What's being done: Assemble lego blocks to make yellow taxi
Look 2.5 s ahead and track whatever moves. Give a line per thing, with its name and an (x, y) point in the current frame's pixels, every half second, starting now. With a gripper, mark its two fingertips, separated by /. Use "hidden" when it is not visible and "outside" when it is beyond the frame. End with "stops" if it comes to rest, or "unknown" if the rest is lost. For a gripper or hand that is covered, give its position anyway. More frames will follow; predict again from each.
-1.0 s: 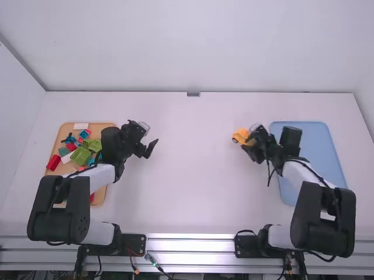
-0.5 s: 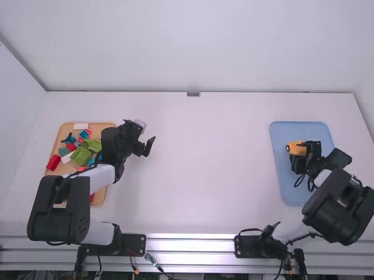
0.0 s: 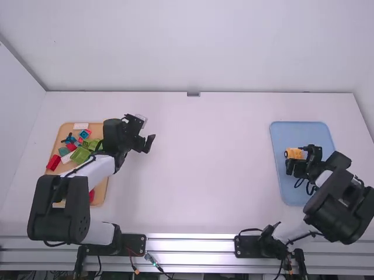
robot's left gripper: (135, 126)/(155, 136) (142, 113)/(163, 124) (120, 108)/(141, 112) (116, 129)/(130, 130) (121, 155)/(126, 155) (126, 169)/(126, 169)
robot's right gripper: (287, 161)/(309, 163) (286, 146)/(313, 146) (274, 141)/(297, 140) (258, 159)/(271, 159) (262, 164)/(267, 164) (268, 161)/(268, 161)

